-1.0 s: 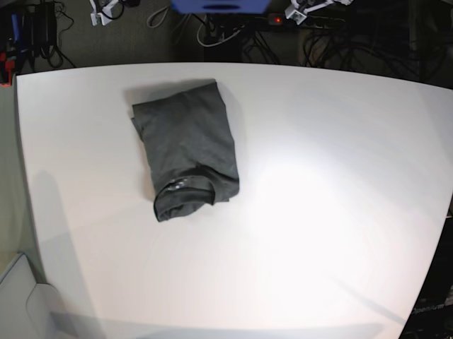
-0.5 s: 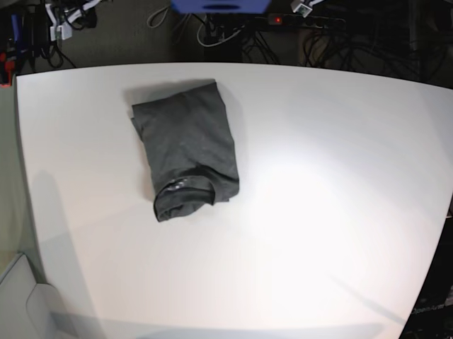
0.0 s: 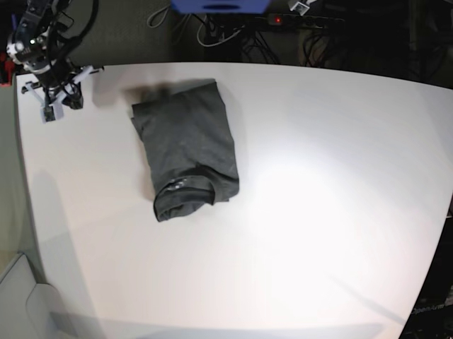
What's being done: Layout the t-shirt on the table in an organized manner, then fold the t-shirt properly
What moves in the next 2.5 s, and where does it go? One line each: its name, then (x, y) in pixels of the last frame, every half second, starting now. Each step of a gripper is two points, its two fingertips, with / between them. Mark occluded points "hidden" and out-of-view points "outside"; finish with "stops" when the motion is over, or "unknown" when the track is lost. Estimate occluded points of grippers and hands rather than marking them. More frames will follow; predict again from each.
dark gray t-shirt: (188, 148) (188, 148) (197, 152) stops
robot's right gripper: (82, 108)/(81, 108) (129, 113)/(129, 113) (165, 106)/(165, 106) (123, 92)/(123, 93) outside (156, 1)/(155, 1)

